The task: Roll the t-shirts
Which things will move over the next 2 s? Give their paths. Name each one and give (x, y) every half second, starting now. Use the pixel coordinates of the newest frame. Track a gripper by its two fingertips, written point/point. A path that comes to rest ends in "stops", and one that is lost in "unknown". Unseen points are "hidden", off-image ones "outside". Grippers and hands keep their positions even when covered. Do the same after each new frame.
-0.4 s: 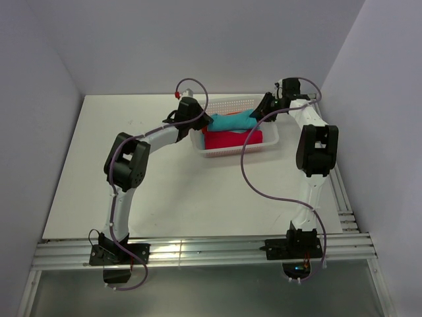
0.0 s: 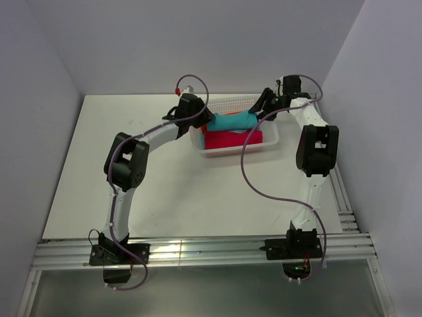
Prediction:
robot's left gripper: (208, 120)/(214, 117) (199, 115)/(216, 107) (168, 113)/(188, 104) (148, 158)/(166, 149) (135, 175)/(153, 166)
robot's right gripper: (249, 112)/(256, 118) (253, 102)/(266, 111) (269, 117)/(284, 127) (269, 156)/(283, 163) (268, 169)/(281, 175)

